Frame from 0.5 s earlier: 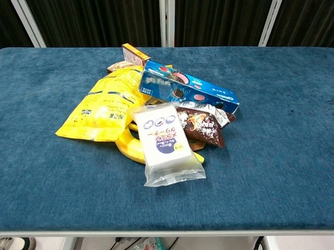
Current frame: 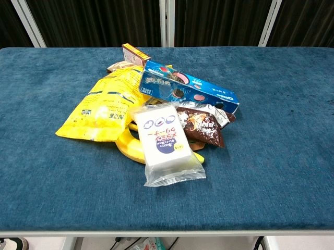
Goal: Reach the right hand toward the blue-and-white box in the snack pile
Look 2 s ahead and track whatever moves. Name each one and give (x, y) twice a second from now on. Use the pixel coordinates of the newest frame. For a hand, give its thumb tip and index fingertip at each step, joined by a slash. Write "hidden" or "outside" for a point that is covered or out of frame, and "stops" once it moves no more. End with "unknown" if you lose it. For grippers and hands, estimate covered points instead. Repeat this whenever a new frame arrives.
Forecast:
five-fingered robot hand: outside outside (244, 87)/(232, 25) (197, 101)/(190, 55) (199, 103)/(191, 76)

